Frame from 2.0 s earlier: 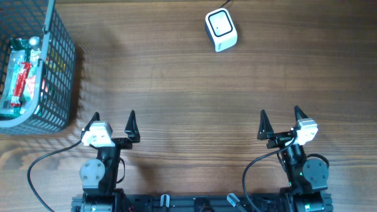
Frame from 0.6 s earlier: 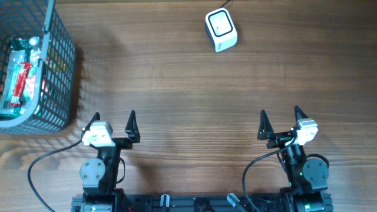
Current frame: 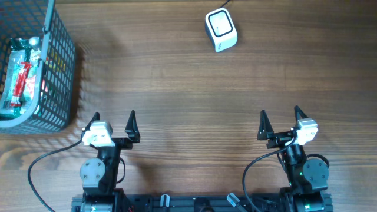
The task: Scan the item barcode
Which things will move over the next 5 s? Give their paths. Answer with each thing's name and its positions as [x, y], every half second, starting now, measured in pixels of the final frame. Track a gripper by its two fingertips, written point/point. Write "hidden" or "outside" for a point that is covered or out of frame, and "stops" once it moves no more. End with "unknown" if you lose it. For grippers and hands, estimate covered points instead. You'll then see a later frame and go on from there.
robot's left gripper: [102, 113]/[132, 112] [103, 113]/[133, 113] [90, 112]/[125, 109] [8, 50]/[51, 31] outside [10, 95]/[36, 76] [33, 97]/[58, 81] [44, 95]/[56, 88] [4, 65]/[20, 57] [10, 42]/[29, 32] [124, 60]/[142, 57]

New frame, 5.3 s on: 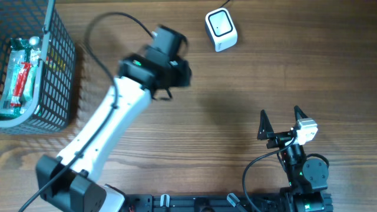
yellow bottle with silver cap: [44, 54] [44, 54] [44, 54] [44, 54] [44, 54] [44, 54] [44, 54] [44, 54] [44, 54] [42, 53] [21, 37]
robot's left gripper: [172, 77]/[187, 75] [192, 102]/[206, 102] [195, 107]/[217, 108] [196, 100]/[224, 104] [159, 50]/[191, 49] outside outside/[19, 25] [19, 63]/[35, 37] [33, 61]/[45, 41] [42, 55]/[47, 46] outside/[3, 27]

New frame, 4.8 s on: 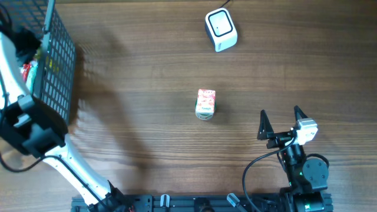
yellow bottle with silver cap: [39, 51] [1, 22] [93, 42] [149, 65] [192, 83] [187, 81] stops
robot's left gripper: [33, 53]/[37, 45] outside [84, 39]/[94, 34] [174, 68]/[182, 67] [193, 77]/[201, 78] [185, 75]/[198, 78] [175, 68]/[202, 74] [76, 12]/[120, 12] outside/[1, 15] outside [1, 77]/[31, 71]

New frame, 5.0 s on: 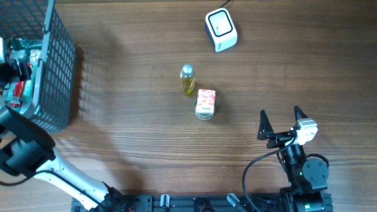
green and white 3M package: [22, 78] [22, 78] [22, 78] [22, 77] [22, 77] [4, 57] [25, 45] [92, 45] [135, 69] [142, 81] [141, 86]
red stick sachet: [20, 84] [20, 84] [20, 84] [20, 84] [21, 84] [2, 72] hidden [89, 58] [134, 80] [144, 92] [145, 99]
robot's left gripper: [1, 77]/[31, 71] [15, 80]/[43, 77] [20, 82]/[47, 79] [28, 82]/[37, 81] [30, 80]/[33, 80] outside [1, 8]/[6, 8] [99, 44]/[103, 44] [142, 73]/[145, 72] [149, 90]/[152, 90] [140, 93]/[161, 90]

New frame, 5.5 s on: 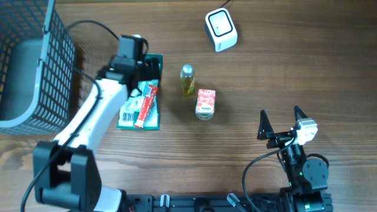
robot's left gripper: [126, 69]/[154, 66] [78, 52]/[109, 50] [75, 55]/[105, 54] stops
robot's right gripper: [264, 111]/[294, 107] [264, 111]/[294, 107] [264, 111]/[294, 107] [264, 111]/[294, 107] [264, 111]/[294, 107] [264, 111]/[294, 107] [264, 111]/[294, 107] [251, 119]/[279, 109] [249, 90]/[276, 86] [207, 106]/[222, 106] [204, 107]/[214, 107]

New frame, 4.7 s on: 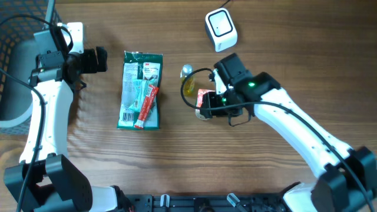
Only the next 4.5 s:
small pink packet: [206, 101] [206, 101] [198, 90] [184, 102] [173, 117] [178, 120] stops
jar with green lid: [205, 110] [205, 110] [205, 110] hidden hidden hidden [205, 110] [205, 110] [217, 108] [227, 106]
robot's right gripper: [201, 111]/[216, 110] [204, 105]/[213, 105] [205, 96]/[206, 96] [175, 115]/[176, 115] [168, 117]/[181, 115] [180, 99]/[210, 96] [190, 102]/[218, 105] [193, 104]/[212, 109] [197, 107]/[216, 106] [222, 101]/[240, 97]

